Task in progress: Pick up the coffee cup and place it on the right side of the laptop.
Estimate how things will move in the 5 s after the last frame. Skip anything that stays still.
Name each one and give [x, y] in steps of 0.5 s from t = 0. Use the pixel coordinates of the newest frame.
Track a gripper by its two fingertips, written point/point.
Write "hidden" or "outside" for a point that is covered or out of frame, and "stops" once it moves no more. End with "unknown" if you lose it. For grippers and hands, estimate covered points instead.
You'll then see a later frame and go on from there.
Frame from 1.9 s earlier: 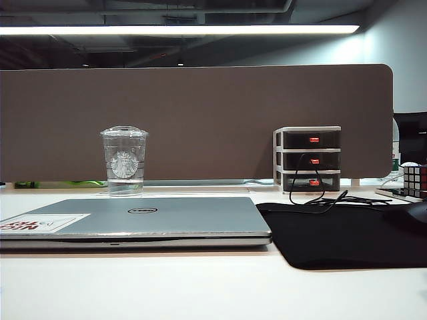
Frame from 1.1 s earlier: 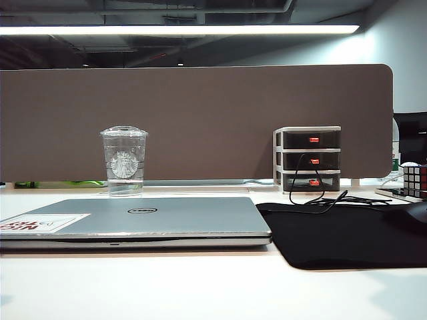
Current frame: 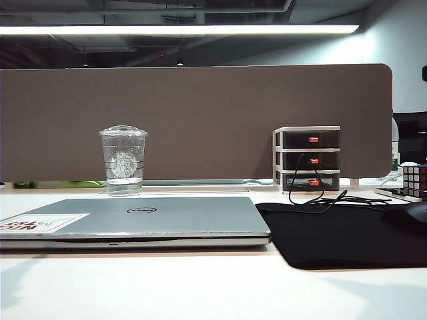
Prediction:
robot's left gripper: outside outside outside/[35, 6] [36, 62]/[74, 55] [25, 103]/[66, 101] [63, 136]/[92, 136] [88, 153]/[112, 150] [94, 160]/[117, 157] [114, 156]/[135, 153] [122, 160]/[143, 158] [123, 157]/[144, 155]

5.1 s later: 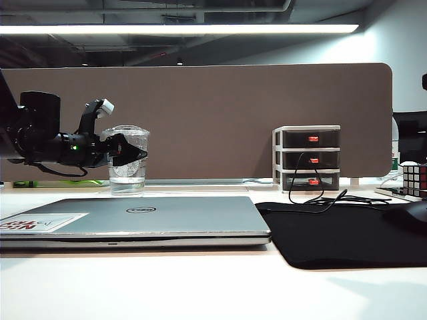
clear plastic lidded coffee cup: [127, 160] [130, 159] [183, 146] [258, 130] [321, 139] [335, 165] [327, 165] [321, 165] [305, 165] [300, 167] [300, 167]
robot's left gripper: [125, 156]/[145, 154] [130, 155]/[147, 153] [193, 126]/[208, 124] [259, 120]/[272, 115] [328, 129]/[339, 122] [346, 154]/[359, 148] [342, 155]/[344, 148] [326, 156]/[326, 147] [297, 153]/[288, 143] [246, 155]/[233, 146] [178, 143]/[177, 142]

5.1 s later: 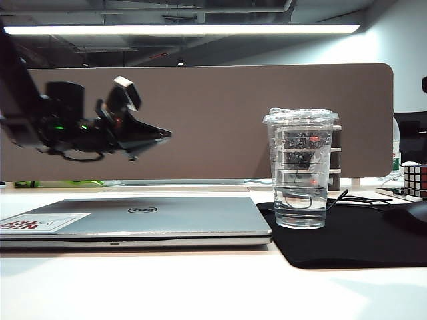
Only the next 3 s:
robot's left gripper: [168, 137]/[167, 135] [111, 100]/[112, 98] [7, 60]/[10, 59] outside outside outside outside

